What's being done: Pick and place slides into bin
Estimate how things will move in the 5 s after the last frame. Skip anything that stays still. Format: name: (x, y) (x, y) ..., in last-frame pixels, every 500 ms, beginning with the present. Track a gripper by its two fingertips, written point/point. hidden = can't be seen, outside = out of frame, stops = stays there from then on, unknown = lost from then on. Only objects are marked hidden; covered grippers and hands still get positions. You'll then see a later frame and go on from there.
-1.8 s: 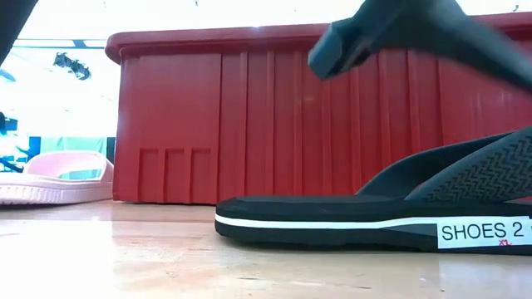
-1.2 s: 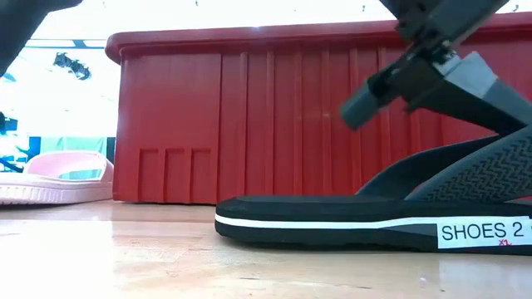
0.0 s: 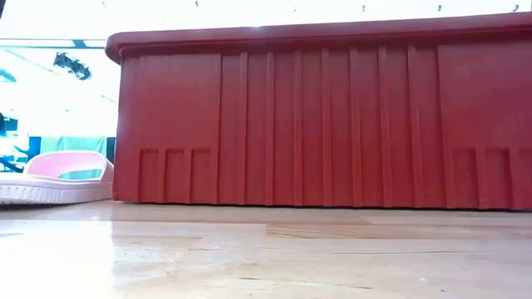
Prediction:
left gripper: outside outside (370, 91)/(378, 90) (345, 145)/(353, 144) (327, 161)/(335, 159) (313, 166)/(336, 163) (305, 164)/(343, 160) (341, 107)/(380, 100) outside outside outside

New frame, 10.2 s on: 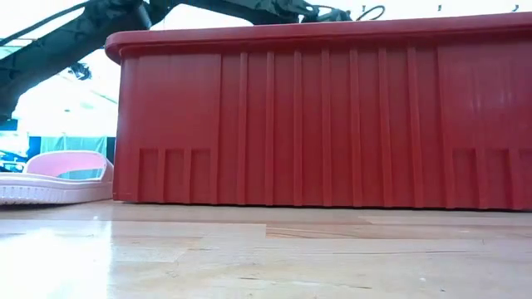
left gripper: (362, 120)/(370, 119) (353, 107)/(371, 105) (344, 94)/(373, 90) (332, 66)/(370, 62) outside outside outside outside outside outside outside

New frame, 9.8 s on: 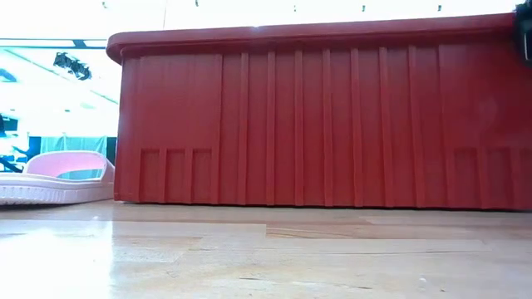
pale pink slide: hidden hidden hidden hidden hidden hidden hidden (522, 202) (478, 214) stops

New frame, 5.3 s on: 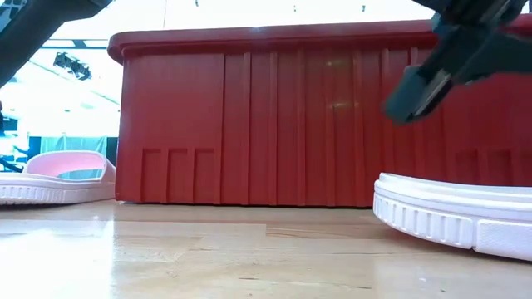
left gripper: outside outside outside outside outside outside outside outside (424, 78)/(433, 74) (433, 97)/(447, 93) (441, 112)/(457, 108)

